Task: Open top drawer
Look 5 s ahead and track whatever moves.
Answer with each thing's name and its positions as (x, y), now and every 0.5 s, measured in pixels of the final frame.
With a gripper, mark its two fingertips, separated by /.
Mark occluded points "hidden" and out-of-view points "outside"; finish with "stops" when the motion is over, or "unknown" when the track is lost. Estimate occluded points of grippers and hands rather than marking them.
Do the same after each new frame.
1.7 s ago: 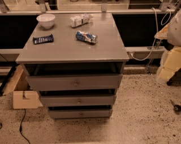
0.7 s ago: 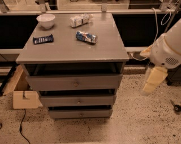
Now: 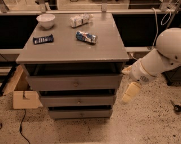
robot gripper: (122, 72)/(122, 104) (120, 72)/(121, 104) (116, 72)/(119, 104) (110, 72)/(116, 103) (106, 71)/(112, 102) (101, 71)/(108, 100) (99, 70)/(105, 99) (97, 70)/(103, 98) (96, 71)/(101, 98) (97, 72)/(100, 93) (99, 77)/(100, 88)

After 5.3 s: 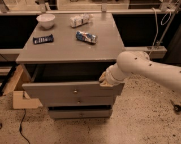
gray top drawer: (74, 81) (74, 81) (74, 81) (74, 81) (74, 81) (74, 81) (74, 81) (73, 84) (73, 86) stops
robot gripper: (99, 80)/(100, 85) (100, 82)/(101, 85) (100, 82)/(101, 85) (100, 77)/(103, 91) (98, 70)/(106, 100) (95, 76)/(105, 104) (94, 80)/(103, 104) (97, 86)/(102, 99) (99, 90)/(102, 100) (100, 92)/(103, 101) (101, 93)/(103, 102)

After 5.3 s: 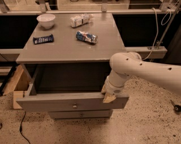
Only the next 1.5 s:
robot gripper: (102, 93)/(104, 102) (103, 94)/(106, 104) (108, 95)/(112, 107) (117, 82)/(123, 111)

